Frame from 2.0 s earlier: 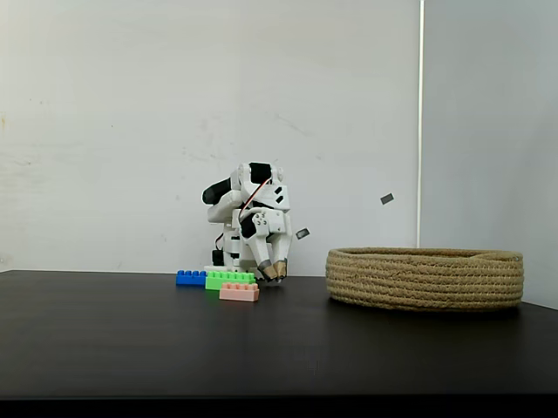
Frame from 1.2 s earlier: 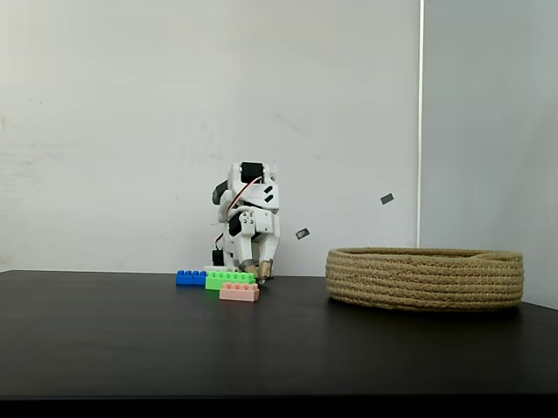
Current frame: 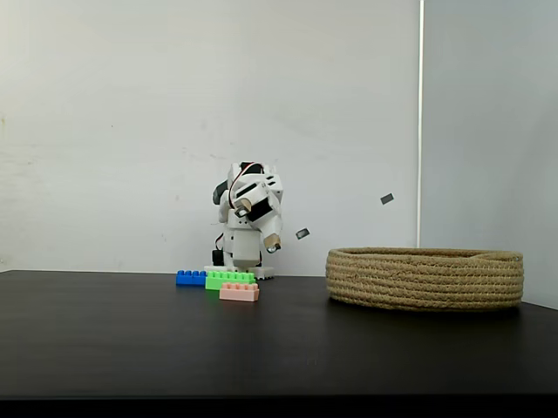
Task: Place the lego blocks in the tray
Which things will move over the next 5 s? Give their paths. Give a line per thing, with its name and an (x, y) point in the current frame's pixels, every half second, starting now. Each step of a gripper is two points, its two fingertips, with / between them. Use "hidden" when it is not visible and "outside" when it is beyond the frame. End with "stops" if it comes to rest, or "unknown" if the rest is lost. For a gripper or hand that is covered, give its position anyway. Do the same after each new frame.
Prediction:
green lego block: (230, 280) (230, 280) (230, 280) (230, 280) (230, 280) (230, 280) (230, 280) (230, 277) (243, 241) (319, 166) (401, 224)
gripper: (272, 253)/(228, 279) (275, 200)/(242, 227) (263, 206)/(263, 206) (278, 171)/(272, 170) (243, 197)/(211, 205) (250, 225)/(204, 238) (258, 274)/(203, 279) (259, 304)/(221, 306) (257, 243)/(246, 248) (354, 151)/(341, 158) (432, 187)/(410, 204)

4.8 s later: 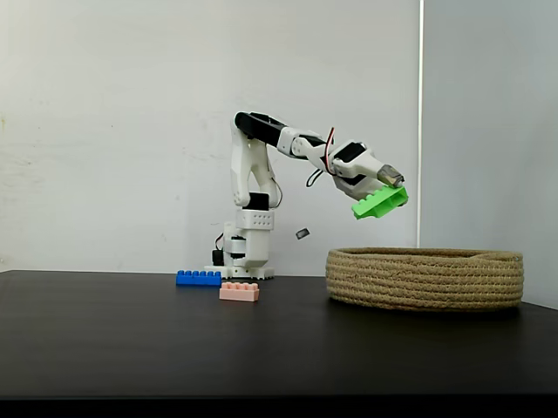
green lego block: (380, 201) (432, 258) hidden hidden hidden hidden hidden hidden hidden hidden hidden
pink lego block: (239, 292) (239, 292) (239, 292) (247, 286) (287, 259) (328, 232) hidden hidden hidden hidden hidden
blue lego block: (199, 278) (199, 278) (199, 278) (199, 278) (199, 278) (199, 278) (199, 278) (199, 278) (199, 278) (199, 278) (218, 268)
gripper: (415, 188)/(403, 196) (410, 208)/(375, 233) (285, 245)/(206, 270) (247, 307)/(177, 310) (250, 328)/(237, 329) (338, 247)/(325, 249) (418, 240)/(389, 254) (346, 245)/(297, 259) (234, 236)/(164, 236) (195, 273)/(121, 270) (194, 304)/(149, 302)

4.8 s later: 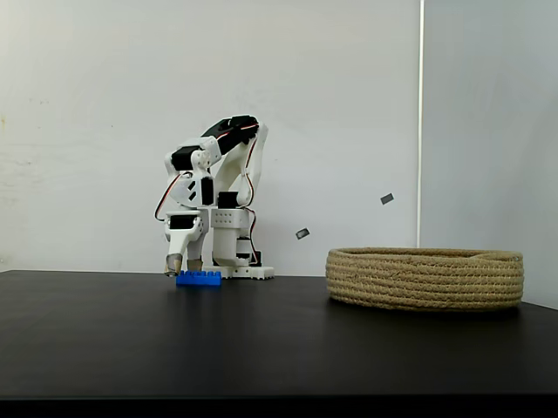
blue lego block: (199, 278) (248, 254) (297, 231) (336, 212) hidden hidden hidden hidden hidden hidden hidden
gripper: (196, 294)/(131, 294) (196, 302)/(184, 302) (231, 237)/(218, 238) (349, 227)/(335, 233) (392, 235)/(353, 256) (327, 235)/(326, 235) (269, 227)/(269, 227) (269, 265)/(269, 265) stops

